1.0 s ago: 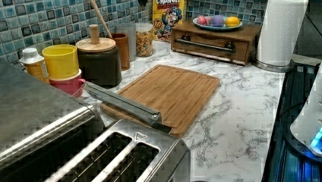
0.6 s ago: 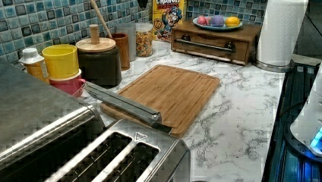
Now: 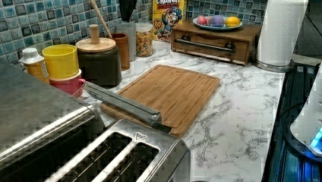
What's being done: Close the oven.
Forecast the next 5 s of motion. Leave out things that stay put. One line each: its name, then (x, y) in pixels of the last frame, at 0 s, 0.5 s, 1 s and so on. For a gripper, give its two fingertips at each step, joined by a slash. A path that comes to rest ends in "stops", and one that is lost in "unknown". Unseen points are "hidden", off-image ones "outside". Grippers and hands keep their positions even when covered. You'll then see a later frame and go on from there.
glass oven door with metal handle: (111, 110) (111, 110) (111, 110) (111, 110) (111, 110) (111, 110) (111, 110) (111, 109) (107, 105) (104, 102) (92, 96)
black robot gripper: (124, 21)/(128, 22) (129, 46)/(133, 47) (131, 65)/(135, 66) (133, 85)/(136, 86) (135, 104)/(138, 106) (130, 104)/(133, 106) (122, 102)/(126, 104) (122, 100)/(125, 102) (117, 94)/(121, 96) (112, 88)/(116, 90) (90, 82)/(94, 84)

